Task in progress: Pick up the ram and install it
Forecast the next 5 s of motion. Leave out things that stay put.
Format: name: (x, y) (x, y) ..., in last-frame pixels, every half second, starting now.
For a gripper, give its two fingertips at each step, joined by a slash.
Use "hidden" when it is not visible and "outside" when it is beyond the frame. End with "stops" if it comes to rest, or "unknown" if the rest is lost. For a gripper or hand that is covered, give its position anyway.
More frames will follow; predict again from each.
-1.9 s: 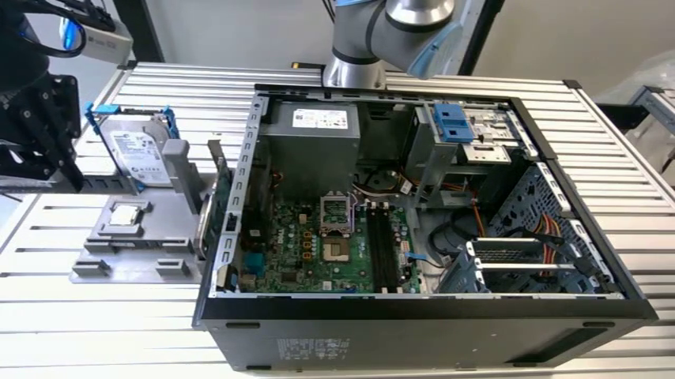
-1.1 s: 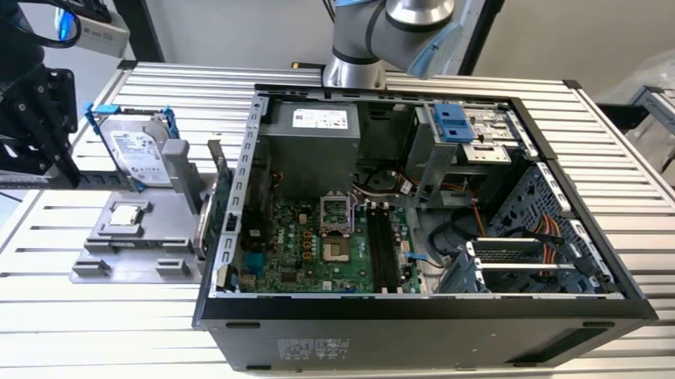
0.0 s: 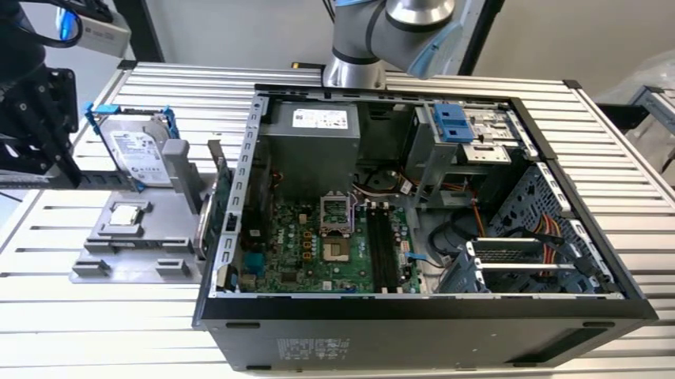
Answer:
RAM stick: (58, 179) (63, 179) (68, 179) (73, 179) (78, 179) (84, 179) (90, 179) (96, 179) (102, 179) (108, 179) (109, 178)
gripper: (70, 182)/(70, 182) (76, 182)/(76, 182) (78, 182)/(78, 182) (81, 182)/(81, 182) (88, 182)/(88, 182) (95, 182)/(95, 182) (100, 182)/(100, 182) (106, 182)/(106, 182) (114, 182)/(114, 182) stops

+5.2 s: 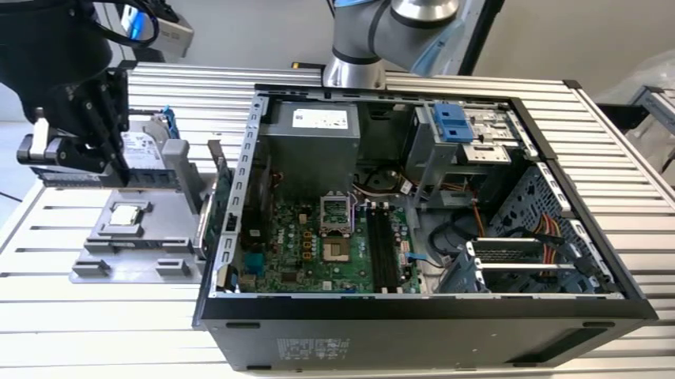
RAM stick: (109, 177) (112, 177) (114, 177) (115, 177) (116, 177) (118, 177) (121, 177) (125, 177) (130, 177) (135, 177) (140, 178)
gripper: (119, 181)/(119, 181) (122, 180)/(122, 180) (123, 181)/(123, 181) (125, 181)/(125, 181) (127, 181)/(127, 181) (128, 181)/(128, 181) (130, 181)/(130, 181) (135, 181)/(135, 181) (140, 181)/(140, 181) (145, 181)/(145, 181) (150, 181)/(150, 181)

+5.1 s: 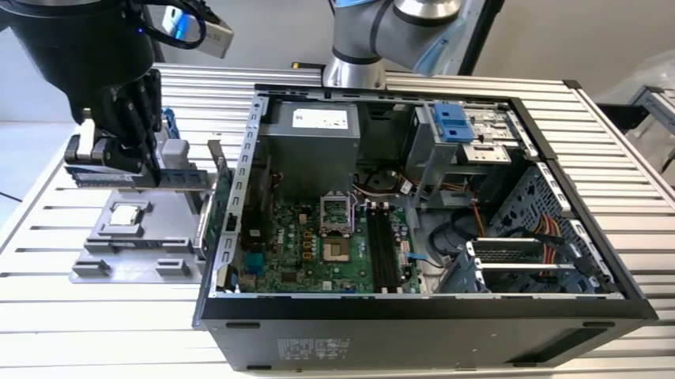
RAM stick: (141, 178) (147, 178) (152, 178) (157, 178) (162, 178) (167, 178) (171, 178) (176, 178) (181, 179) (185, 179) (189, 179)
gripper: (151, 181)/(151, 181) (156, 181)/(156, 181) (162, 181)/(162, 181) (167, 181)/(167, 181) (172, 181)/(172, 181) (178, 181)/(178, 181) (183, 181)/(183, 181) (188, 181)/(188, 181) (193, 181)/(193, 181) (197, 181)/(197, 181) (201, 181)/(201, 181)

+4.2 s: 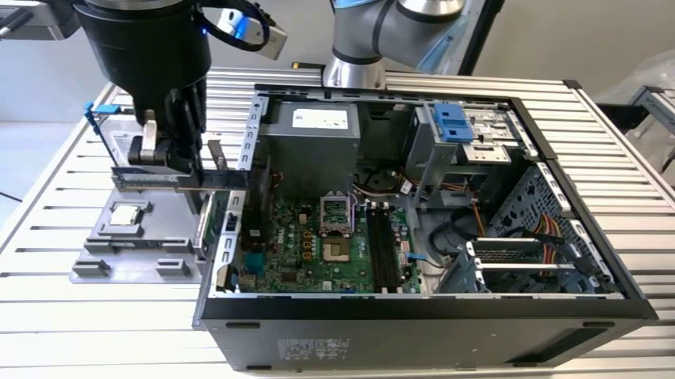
RAM stick: (182, 179) (187, 179) (191, 179) (195, 179) (199, 179) (202, 179) (206, 179) (211, 179) (215, 179) (218, 179) (221, 179)
gripper: (195, 181)/(195, 181) (199, 181)/(199, 181) (203, 181)/(203, 181) (207, 181)/(207, 181) (211, 181)/(211, 181) (215, 182)/(215, 182) (219, 182)/(219, 182) (223, 182)/(223, 182) (226, 182)/(226, 182) (230, 182)/(230, 182) (233, 182)/(233, 182)

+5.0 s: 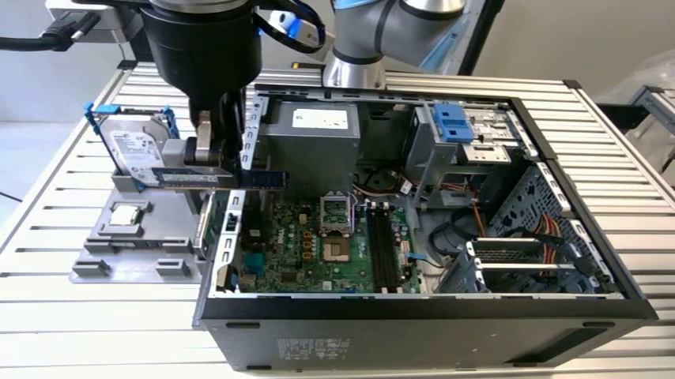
RAM stick: (221, 179) (225, 179) (230, 179) (234, 179) (238, 179) (246, 179) (252, 179) (260, 179) (269, 179) (277, 179) (286, 179)
gripper: (233, 182)/(233, 182) (236, 182)/(236, 182) (240, 182)/(240, 182) (244, 182)/(244, 182) (250, 182)/(250, 182) (257, 182)/(257, 182) (264, 182)/(264, 182) (271, 182)/(271, 182) (279, 182)/(279, 182) (288, 182)/(288, 182) (295, 182)/(295, 182)

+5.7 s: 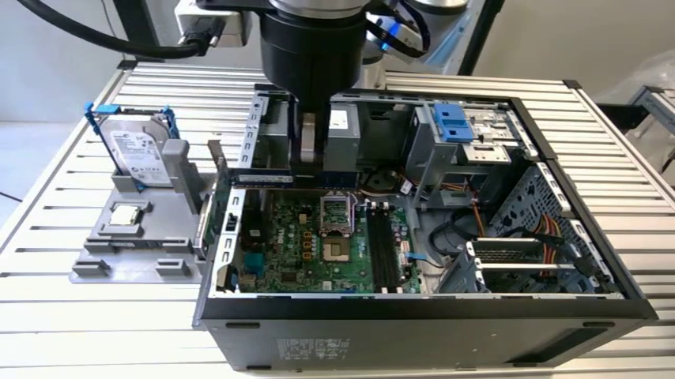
RAM stick: (296, 179) (304, 179) (311, 179) (318, 179) (325, 179) (332, 179) (338, 179) (345, 179) (351, 179) (357, 180) (364, 180)
gripper: (306, 182)/(306, 182) (314, 182)/(314, 182) (321, 182)/(321, 182) (328, 183)/(328, 183) (335, 183)/(335, 183) (342, 183)/(342, 183) (348, 183)/(348, 183) (354, 183)/(354, 183) (359, 183)/(359, 183) (366, 183)/(366, 183) (374, 183)/(374, 183)

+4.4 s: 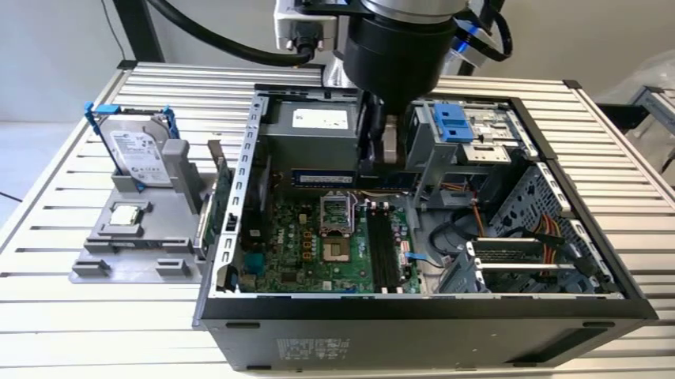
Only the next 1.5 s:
RAM stick: (355, 180) (363, 180) (370, 179) (378, 179)
gripper: (364, 183)/(364, 183) (373, 183)/(373, 183) (380, 183)/(380, 183) (385, 183)/(385, 183)

